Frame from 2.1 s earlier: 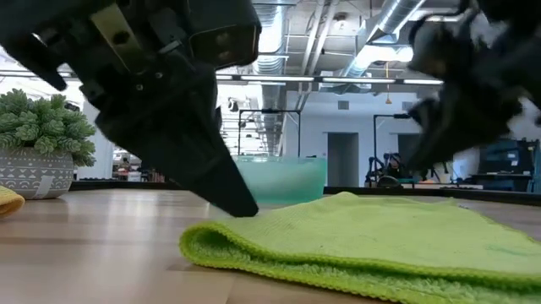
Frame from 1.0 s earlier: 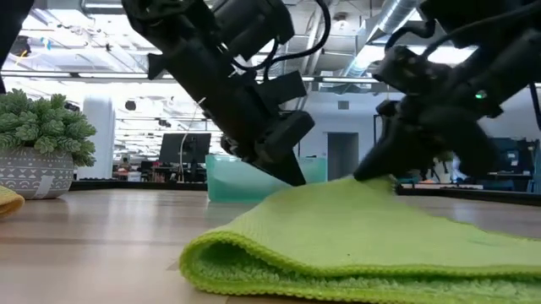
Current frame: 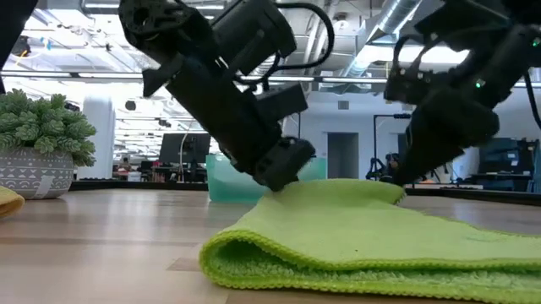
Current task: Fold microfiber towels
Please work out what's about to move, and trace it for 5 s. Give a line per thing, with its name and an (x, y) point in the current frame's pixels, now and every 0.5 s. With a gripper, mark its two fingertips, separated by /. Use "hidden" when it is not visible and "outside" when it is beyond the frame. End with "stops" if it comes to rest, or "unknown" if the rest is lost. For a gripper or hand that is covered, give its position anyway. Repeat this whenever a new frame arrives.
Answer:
green microfiber towel: (380, 241) (380, 241) (380, 241) (380, 241) (383, 240) (385, 238) (373, 239) (380, 243) (375, 245) (430, 244) (393, 246)
robot's left gripper: (293, 194)/(297, 197) (290, 201)/(293, 204) (290, 204)/(294, 207) (293, 182)/(296, 185) (279, 156)/(283, 159) (291, 189)/(295, 192) (280, 178)/(282, 180) (301, 186)/(301, 186) (277, 199)/(277, 199) (298, 170)/(298, 170) (281, 206)/(281, 206)
robot's right gripper: (390, 183)/(389, 181) (398, 193)/(397, 188) (402, 209)/(401, 209) (383, 193)/(382, 192) (367, 183)/(367, 182) (370, 187)/(369, 186) (372, 179)/(372, 176) (387, 156)/(378, 158) (431, 254)/(425, 253) (456, 183)/(450, 183) (482, 186)/(453, 191)

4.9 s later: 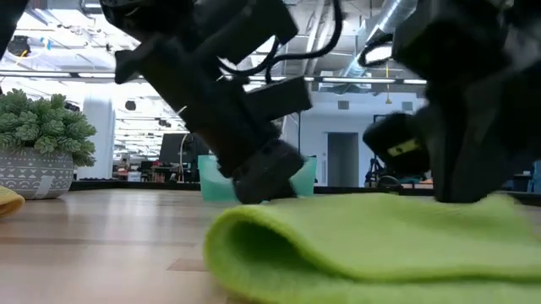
green microfiber towel: (393, 247) (393, 241) (392, 242) (387, 243) (378, 231) (364, 222) (354, 224) (342, 218) (330, 213) (326, 222) (331, 248)
robot's left gripper: (289, 216)/(289, 216) (270, 165)/(270, 165) (248, 154)/(248, 154) (251, 153)/(251, 153) (278, 91)/(278, 91) (278, 43)/(278, 43) (380, 31)/(392, 31) (370, 125)/(387, 162) (343, 146)/(350, 182) (289, 168)/(280, 204) (316, 72)/(312, 85)
robot's right gripper: (457, 210)/(441, 212) outside/(491, 167) outside/(506, 179) outside/(484, 253) (483, 135)/(468, 135) (489, 118)/(477, 118) (486, 131)/(474, 131) (455, 129)/(445, 129) (430, 71)/(425, 73) (439, 87)/(431, 88) outside/(518, 101)

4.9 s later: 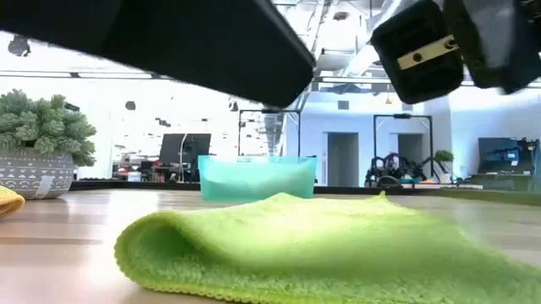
green microfiber towel: (330, 248) (334, 248) (368, 253) (368, 253) (380, 241) (389, 239) (397, 238) stops
robot's left gripper: (311, 80)/(306, 96) (216, 189)/(207, 213) (334, 136)/(342, 146) (246, 179)/(250, 191) (245, 186)/(249, 197) (253, 184)/(257, 196) (261, 182)/(265, 193) (263, 181)/(267, 193) (263, 181)/(266, 193) (263, 182)/(266, 193) (254, 182)/(257, 194)
robot's right gripper: outside/(500, 84) (519, 208)/(444, 206) (440, 194)/(426, 187) outside outside/(520, 249) outside outside outside outside/(535, 202) outside/(522, 232) outside/(535, 186)

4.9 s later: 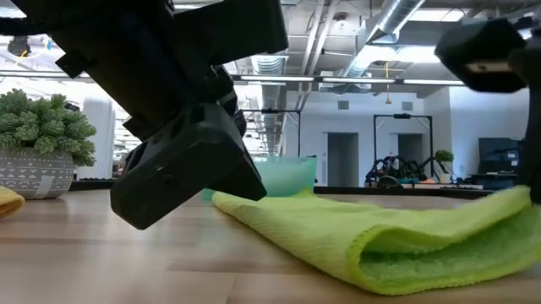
green microfiber towel: (397, 236) (414, 236) (413, 241) (422, 240) (431, 239) (428, 242) (427, 243) (437, 242) stops
robot's left gripper: (258, 182)/(261, 194) (252, 182)/(255, 194) (253, 182)/(257, 194) (255, 176)/(259, 188) (257, 163)/(262, 174) (255, 161)/(260, 172) (267, 179)/(269, 188) (370, 283)/(370, 284) outside (442, 131)/(442, 131) outside
robot's right gripper: outside/(529, 198) outside outside/(534, 215) outside/(537, 216) outside outside outside outside outside outside outside

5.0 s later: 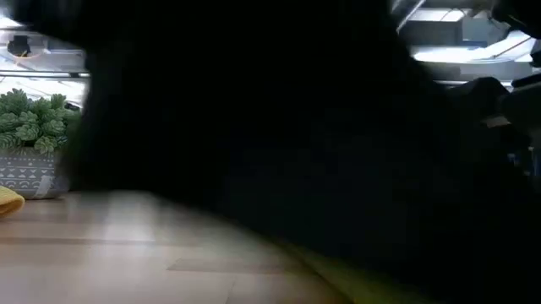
green microfiber towel: (440, 243) (427, 234) (423, 229) stops
robot's left gripper: outside (514, 115)/(536, 114) (402, 197)/(405, 200) (384, 210)/(387, 213) stops
robot's right gripper: outside (482, 209)/(467, 201) outside outside outside outside outside outside outside outside outside

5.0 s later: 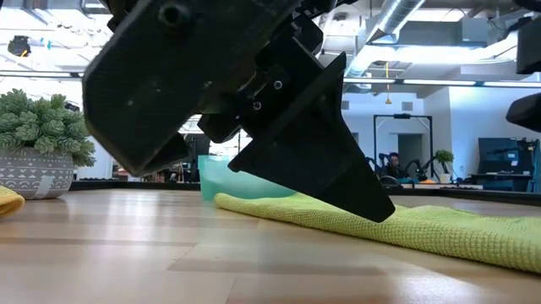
green microfiber towel: (423, 228) (423, 228) (423, 228) (424, 227) (427, 227) (429, 227) (431, 228) (433, 228) (436, 228) stops

